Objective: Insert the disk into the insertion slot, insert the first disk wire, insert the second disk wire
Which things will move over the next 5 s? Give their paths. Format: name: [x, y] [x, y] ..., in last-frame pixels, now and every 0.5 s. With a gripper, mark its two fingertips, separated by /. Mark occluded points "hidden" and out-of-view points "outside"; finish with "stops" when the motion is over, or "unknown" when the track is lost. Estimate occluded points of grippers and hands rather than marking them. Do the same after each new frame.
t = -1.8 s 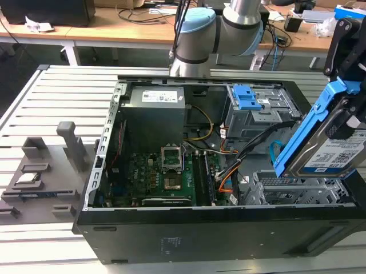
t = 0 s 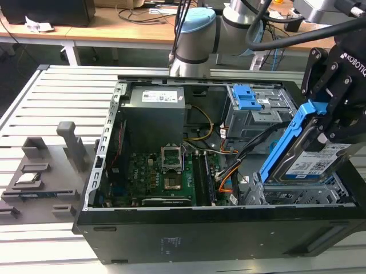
hard disk in blue caddy: [316, 145] [313, 149] [309, 154] [305, 158] [302, 162] [299, 166] [290, 178] [281, 191] stops
black two-finger gripper: [311, 148]/[309, 140] [307, 153]/[305, 146] [303, 159]/[301, 151] [299, 164]/[297, 156] [296, 168]/[295, 160] [293, 171]/[292, 164] [291, 176]/[288, 160] [289, 177]/[285, 156] [287, 170]/[286, 162] stops

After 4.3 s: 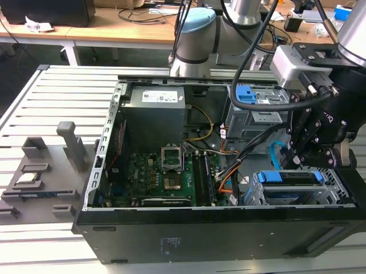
black two-finger gripper: [287, 168]/[286, 164] [287, 168]/[286, 164] [287, 166]/[287, 162] [290, 162]/[289, 158] [292, 158]/[291, 153] [294, 154]/[293, 149] [296, 151]/[294, 145] [295, 152]/[294, 145] [295, 153]/[293, 144] [294, 153]/[293, 145] [294, 153]/[293, 147]

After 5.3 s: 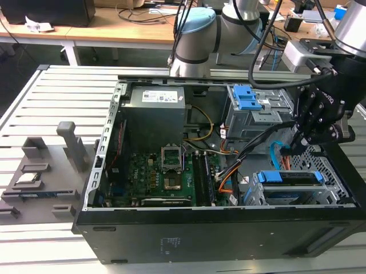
red and orange power cable: [286, 160] [287, 161] [289, 161] [290, 162] [292, 162] [293, 163] stops
black two-finger gripper: [294, 153]/[293, 148] [296, 158]/[295, 153] [298, 162]/[297, 158] [300, 167]/[299, 162] [302, 171]/[301, 167] [303, 174]/[302, 169] [303, 175]/[302, 170] [303, 176]/[302, 171] [303, 177]/[302, 172] [304, 177]/[302, 169] [306, 176]/[304, 165]

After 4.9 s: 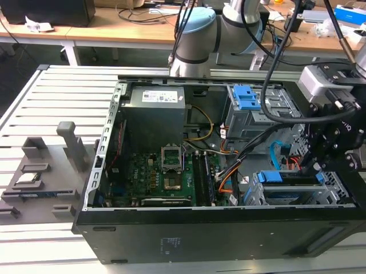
black two-finger gripper: [306, 177]/[304, 166] [311, 167]/[309, 158] [317, 156]/[316, 150] [318, 158]/[316, 149] [316, 157]/[312, 145] [310, 155]/[305, 141] [295, 154]/[291, 139] [287, 154]/[284, 140] [284, 156]/[281, 144] [284, 155]/[281, 147] [284, 156]/[282, 152]

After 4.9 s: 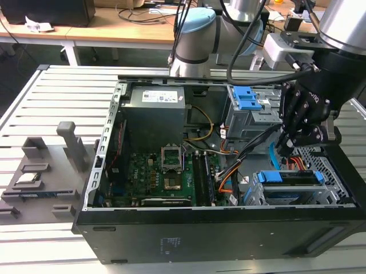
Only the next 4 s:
blue SATA data cable: [277, 152] [278, 156] [280, 158] [281, 158] stops
black two-finger gripper: [283, 154]/[282, 150] [286, 163]/[284, 159] [288, 170]/[287, 165] [289, 172]/[288, 167] [291, 174]/[290, 169] [292, 176]/[291, 171] [293, 177]/[291, 168] [296, 170]/[294, 161] [301, 158]/[299, 152]

